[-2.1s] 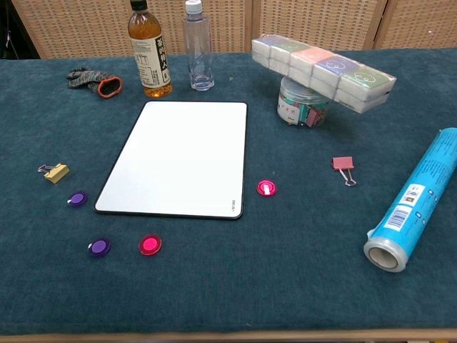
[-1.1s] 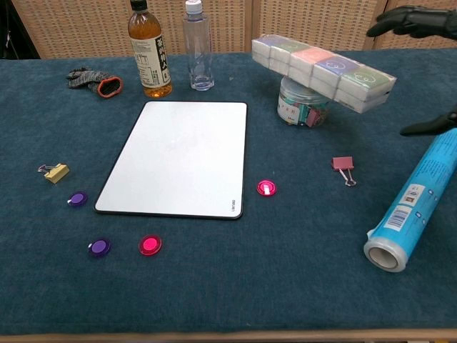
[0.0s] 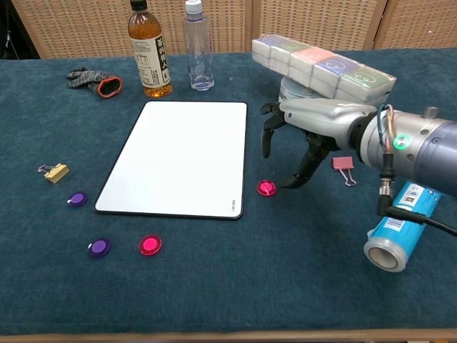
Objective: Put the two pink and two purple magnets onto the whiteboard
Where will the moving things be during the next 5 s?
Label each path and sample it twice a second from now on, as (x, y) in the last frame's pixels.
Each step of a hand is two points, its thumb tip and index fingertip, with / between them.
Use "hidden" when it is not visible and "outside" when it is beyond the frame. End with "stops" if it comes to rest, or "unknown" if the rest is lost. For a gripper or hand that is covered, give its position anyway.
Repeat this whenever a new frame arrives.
pink round magnet: (266, 188) (266, 188) (266, 188) (266, 188) (266, 188) (266, 188) (267, 188) (268, 189) (245, 185) (207, 180) (188, 187)
right robot hand: (281, 185)/(266, 156) (285, 196)/(272, 169) (278, 200)/(267, 175) (271, 197)/(261, 176) (265, 199)/(256, 180) (264, 199)/(256, 181) (264, 198)/(259, 182) (265, 198)/(260, 183) (242, 195)/(238, 180) (205, 191)/(201, 174) (185, 198)/(180, 178)

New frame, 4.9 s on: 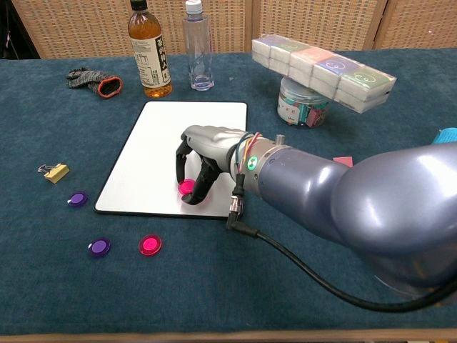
left robot hand: outside outside outside outside (0, 146)/(31, 112) (49, 187)/(90, 149) (97, 244)/(139, 209) (114, 260)/(153, 227) (130, 258)/(166, 228) (140, 262)/(175, 232) (143, 261)/(172, 236)
right robot hand: (184, 199)/(181, 182) (190, 193)/(176, 163) (246, 167)/(220, 114) (397, 168)/(370, 106) outside outside outside outside outside outside outside

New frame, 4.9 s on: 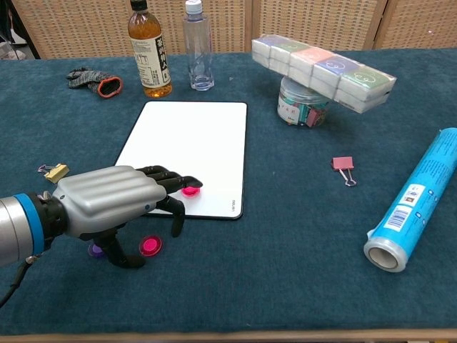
pink round magnet: (150, 245) (144, 246) (151, 205) (165, 167) (186, 148) (197, 155) (198, 162) stops
left robot hand: (143, 262)/(176, 235) (142, 261)/(157, 241) (150, 220)/(164, 200) (164, 181)/(177, 162) (186, 160)/(197, 142) (195, 161)/(212, 137) (158, 156)/(184, 122) (75, 181)/(106, 149) (53, 202)/(81, 174) (58, 208)/(84, 181) (67, 210)/(92, 186)

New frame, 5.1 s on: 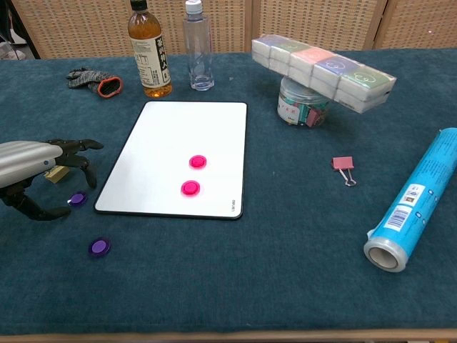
purple round magnet: (78, 199) (78, 199) (77, 188) (97, 154) (118, 139) (136, 147) (144, 153) stops
left robot hand: (69, 210)/(94, 186) (74, 210)/(90, 194) (74, 199)/(89, 182) (93, 163)/(108, 149) (115, 148)/(128, 135) (134, 155)/(146, 143) (138, 158)/(153, 142) (126, 153)/(146, 129) (84, 199)/(118, 172) (75, 240)/(113, 211) (76, 256)/(114, 228)

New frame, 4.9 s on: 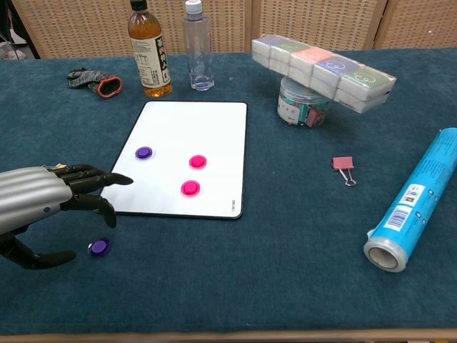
purple round magnet: (99, 247) (99, 247) (98, 249) (97, 240) (100, 206) (118, 175) (133, 170) (135, 176) stops
left robot hand: (74, 254)/(113, 226) (81, 260)/(116, 234) (88, 259)/(111, 242) (87, 251)/(110, 232) (91, 216)/(111, 198) (112, 185)/(128, 168) (128, 179)/(142, 163) (130, 185)/(144, 170) (128, 186)/(144, 166) (121, 186)/(151, 145) (88, 150)/(120, 88)

